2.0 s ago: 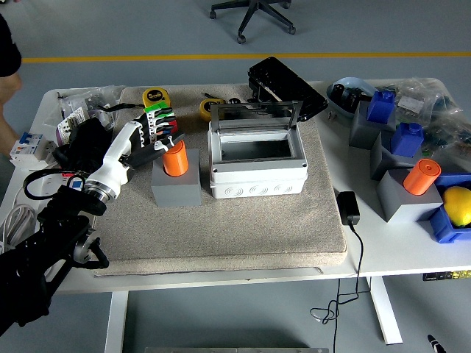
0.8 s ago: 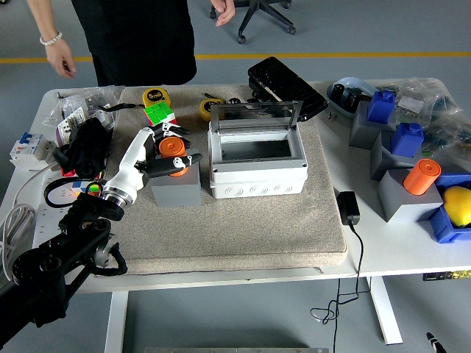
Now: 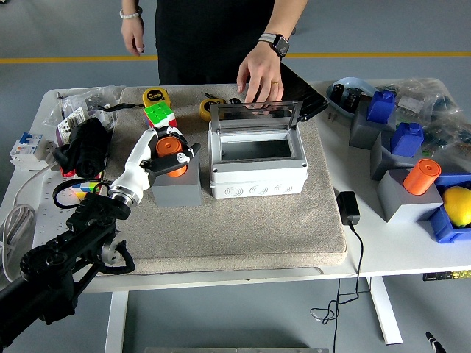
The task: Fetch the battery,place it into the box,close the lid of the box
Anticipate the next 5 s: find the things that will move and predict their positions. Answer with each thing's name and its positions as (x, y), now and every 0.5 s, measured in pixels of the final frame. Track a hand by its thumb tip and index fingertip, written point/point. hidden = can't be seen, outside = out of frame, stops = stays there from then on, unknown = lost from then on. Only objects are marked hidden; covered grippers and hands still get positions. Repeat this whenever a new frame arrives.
orange cylindrical battery: (173, 159) (174, 160) (190, 144) (234, 137) (271, 145) (250, 141) (231, 151) (235, 151) (235, 150) (239, 150) (256, 151)
left robot hand: (199, 146)/(185, 143) (199, 143)/(188, 143) (218, 135)/(208, 130) (267, 141)/(258, 124) (303, 160)/(300, 131) (286, 158)/(288, 124) (286, 160)/(291, 132) (300, 164)/(306, 129) (270, 156)/(262, 126) (238, 161)/(229, 133) (269, 178)/(262, 149)
human hand on the left: (141, 51)/(138, 57) (155, 60)/(151, 65) (147, 69)/(144, 76) stops
human hand on the right: (240, 91)/(247, 105) (238, 107)/(247, 122) stops

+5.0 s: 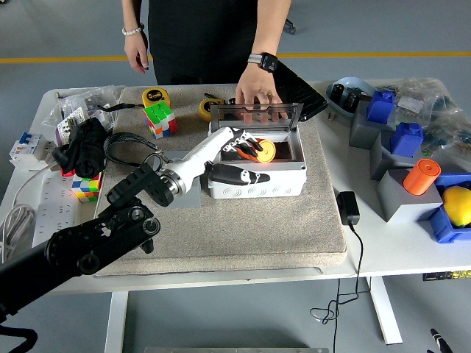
tinted transparent box lid: (256, 118) (256, 118) (256, 118) (256, 118) (257, 122) (259, 135) (258, 147) stops
left robot hand: (269, 178)/(262, 149) (307, 173)/(301, 143) (305, 126)/(300, 80) (297, 132)/(290, 89) (294, 146)/(287, 105) (300, 163)/(293, 125) (299, 172)/(291, 136) (283, 132)/(273, 101) (221, 88)/(208, 65) (160, 79)/(147, 65) (134, 82)/(121, 72)
human hand on the left: (146, 67)/(144, 74) (146, 68)/(144, 74) (148, 68)/(145, 75) (149, 69)/(146, 76) (149, 70)/(146, 77) (148, 70)/(146, 76) (150, 62)/(147, 69) (122, 33)/(120, 38) (81, 18)/(78, 21) outside outside
human hand on the right: (238, 107)/(248, 123) (238, 107)/(248, 123) (239, 107)/(248, 123) (239, 107)/(248, 123) (240, 107)/(248, 123) (242, 109)/(249, 124) (240, 110)/(248, 123) (198, 88)/(206, 97) (135, 51)/(143, 63) outside outside

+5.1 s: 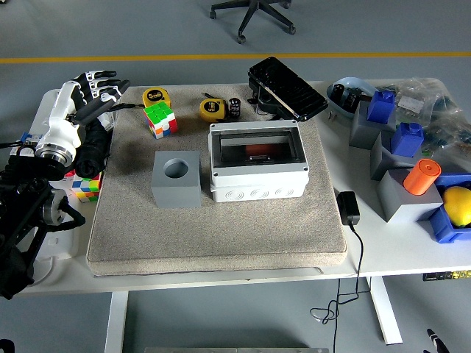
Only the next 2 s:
left robot hand: (129, 83)/(116, 74) (118, 79)/(103, 68) (116, 81)/(102, 70) (118, 80)/(104, 69) (119, 78)/(105, 67)

